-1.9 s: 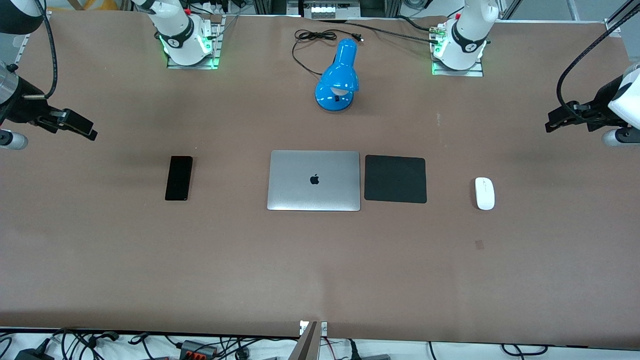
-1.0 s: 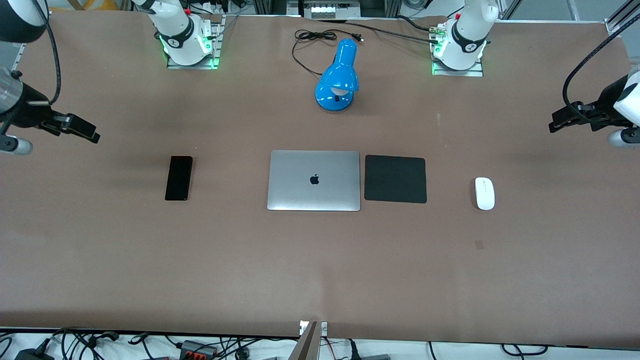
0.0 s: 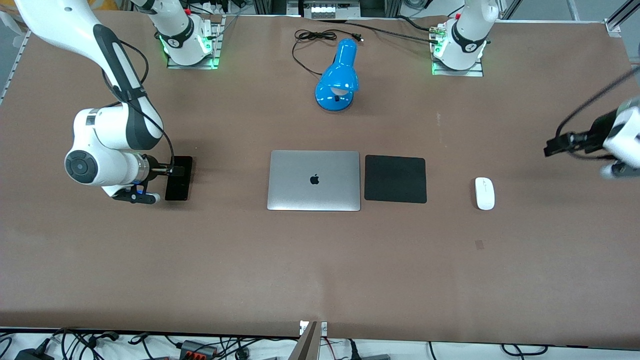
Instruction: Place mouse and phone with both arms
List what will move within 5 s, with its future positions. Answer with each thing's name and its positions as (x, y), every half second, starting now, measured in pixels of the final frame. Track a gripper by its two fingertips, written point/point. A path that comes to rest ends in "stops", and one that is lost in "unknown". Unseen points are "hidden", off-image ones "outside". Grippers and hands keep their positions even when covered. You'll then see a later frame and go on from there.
black phone: (179, 178) (179, 178) (179, 178) (179, 178) (183, 178) (199, 179) (228, 181) (246, 183) stops
white mouse: (484, 193) (484, 193) (484, 193) (484, 193) (484, 193) (484, 193) (484, 193) (484, 193) (472, 192) (432, 189) (402, 186)
robot's left gripper: (546, 154)/(582, 151) (536, 189)/(567, 184) (498, 190)/(527, 188) (482, 189)/(510, 188) (468, 191)/(495, 191) (475, 194)/(501, 195) (474, 195)/(499, 195) (475, 195)/(491, 195) (465, 192)/(482, 193) (409, 189)/(426, 189) (395, 186)/(411, 186)
robot's right gripper: (154, 167)/(180, 170) (161, 167)/(185, 170) (164, 166)/(188, 170) (167, 166)/(190, 169) (169, 167)/(190, 170) (175, 169)/(195, 171) (225, 171)/(245, 171) (236, 173)/(256, 173) (227, 177)/(251, 179) (168, 178)/(195, 183) (109, 151)/(139, 160)

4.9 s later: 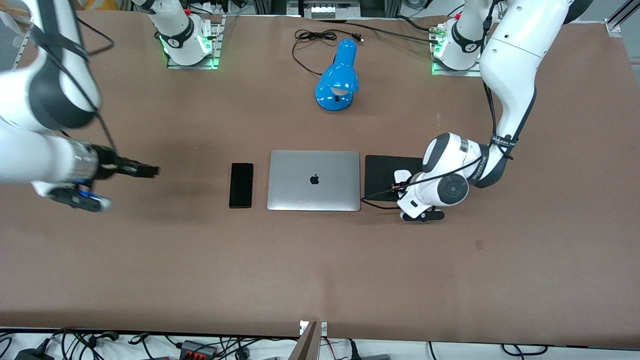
robot's left gripper: (394, 187)/(411, 186) (392, 185)/(409, 184) (391, 184)/(416, 184) (413, 195)/(443, 196) (477, 175)/(516, 176) (506, 144)/(544, 144) (536, 137)/(576, 135) (531, 131)/(570, 130) stops
robot's right gripper: (128, 162)/(157, 170) (93, 135)/(123, 146) (67, 120)/(98, 132) (59, 128)/(90, 141) (65, 128)/(97, 140) (68, 128)/(100, 138) (68, 127)/(101, 137) (69, 126)/(101, 137) (69, 126)/(101, 137) (74, 126)/(107, 136) (74, 126)/(107, 136)

